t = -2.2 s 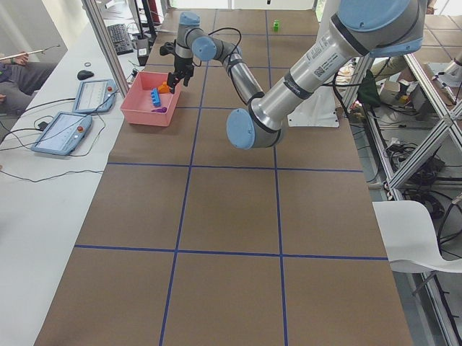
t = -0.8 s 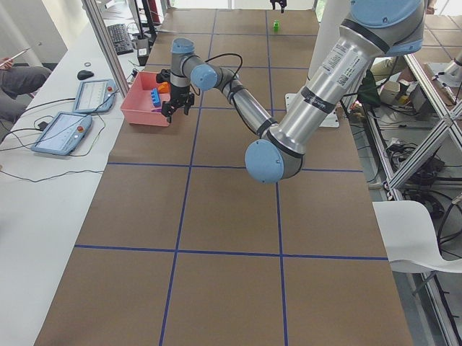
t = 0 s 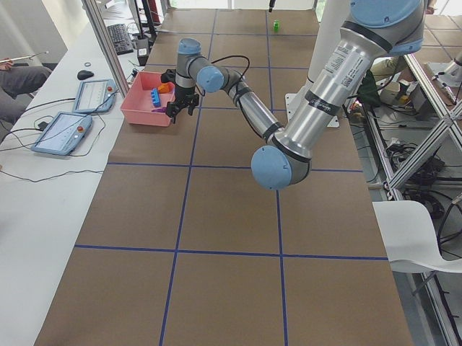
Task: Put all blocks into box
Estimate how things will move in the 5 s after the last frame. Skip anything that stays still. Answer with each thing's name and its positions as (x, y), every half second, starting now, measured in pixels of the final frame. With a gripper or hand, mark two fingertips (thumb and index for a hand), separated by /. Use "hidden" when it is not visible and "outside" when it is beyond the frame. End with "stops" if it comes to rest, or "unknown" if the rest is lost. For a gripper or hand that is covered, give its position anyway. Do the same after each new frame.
green block: (276, 26) (276, 26) (276, 26) (276, 26) (276, 26) (277, 27) (277, 27) (277, 27) (275, 27) (271, 26) (252, 25)
robot's right gripper: (271, 14)/(273, 9) (269, 15)/(271, 9) (270, 23)/(269, 16) (276, 24)/(273, 17) (280, 27)/(275, 21) (282, 29)/(276, 23) (281, 29)/(274, 24) (280, 30)/(274, 26) (279, 29)/(275, 27) (272, 27)/(271, 25) (258, 26)/(257, 24)

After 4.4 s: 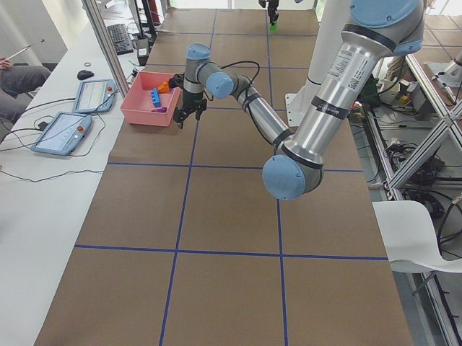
green block: (273, 26) (255, 25) (236, 24) (216, 30) (195, 42) (173, 54) (166, 69) (166, 86) (165, 94) stops
person's hand: (8, 59)/(10, 62) (6, 61)/(8, 64) (3, 63)/(5, 65) outside outside outside outside (5, 70)/(7, 74) stops
robot's left gripper: (181, 128)/(197, 121) (180, 128)/(196, 121) (171, 139)/(187, 128) (169, 192)/(184, 174) (172, 226)/(188, 206) (175, 231)/(191, 210) (178, 233)/(194, 212) (178, 233)/(194, 213) (181, 237)/(196, 216) (194, 247)/(206, 223) (202, 248)/(213, 223)
robot's right gripper: (273, 27)/(271, 25) (261, 26)/(260, 24) (236, 26)/(236, 24) (216, 20)/(216, 19) (196, 30)/(197, 28) (169, 50)/(171, 47) (153, 66)/(156, 63) (153, 64)/(161, 57) (181, 40)/(184, 32) (209, 11)/(209, 3) outside

